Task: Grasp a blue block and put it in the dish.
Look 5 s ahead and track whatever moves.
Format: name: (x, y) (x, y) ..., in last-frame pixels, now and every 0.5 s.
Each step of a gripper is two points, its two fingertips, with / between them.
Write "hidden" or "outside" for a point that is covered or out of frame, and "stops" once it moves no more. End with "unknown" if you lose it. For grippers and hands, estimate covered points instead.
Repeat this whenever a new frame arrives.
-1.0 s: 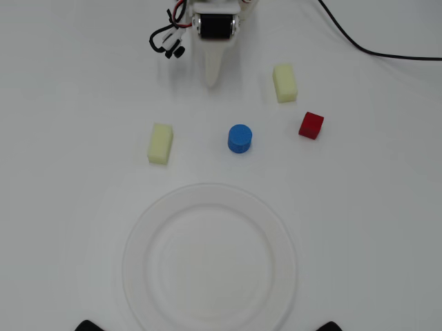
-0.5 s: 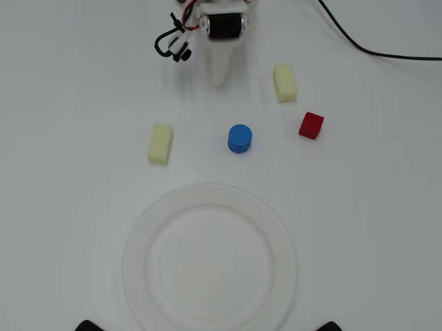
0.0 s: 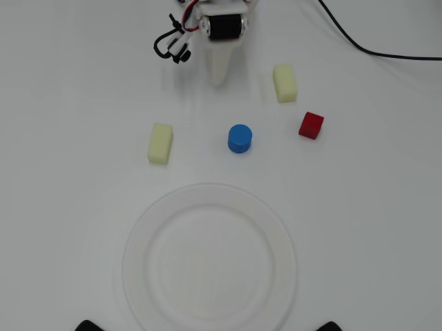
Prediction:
blue cylindrical block: (240, 139) (240, 139) (240, 139) (240, 139) (239, 137) (240, 135) (236, 149) (226, 185) (216, 222) (219, 231) (224, 244)
gripper: (215, 75)/(215, 75) (222, 58)/(222, 58) (234, 90)/(249, 134) (231, 108)/(245, 151) (232, 121)/(239, 147) (235, 120)/(240, 140) (220, 131)/(222, 140) (180, 173)/(181, 181) (210, 218)/(213, 226) (217, 226)/(221, 236) (221, 213)/(239, 253)

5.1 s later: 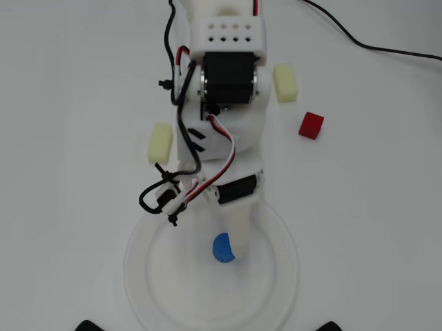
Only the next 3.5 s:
gripper: (222, 211)/(240, 254) (221, 181)/(243, 232) (216, 104)/(234, 150) (215, 52)/(231, 91) (221, 71)/(228, 100) (219, 74)/(221, 109) (222, 74)/(222, 74) (223, 74)/(223, 74)

